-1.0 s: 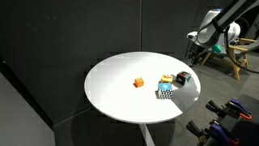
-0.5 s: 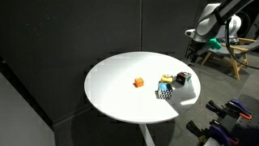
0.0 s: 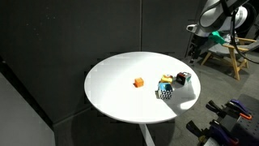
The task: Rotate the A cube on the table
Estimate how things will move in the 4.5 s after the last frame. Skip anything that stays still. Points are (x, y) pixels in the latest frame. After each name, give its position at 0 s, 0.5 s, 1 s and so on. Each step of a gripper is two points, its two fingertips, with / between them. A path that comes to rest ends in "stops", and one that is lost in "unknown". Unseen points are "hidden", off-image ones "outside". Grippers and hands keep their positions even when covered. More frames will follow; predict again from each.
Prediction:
gripper: (189, 56)/(191, 63) (191, 52)/(193, 59) (193, 50)/(195, 57) (193, 50)/(195, 57) (195, 51)/(195, 58) (202, 51)/(198, 56) (210, 49)/(204, 53) (218, 44)/(213, 47) (223, 37)/(218, 40) (227, 36)/(222, 39)

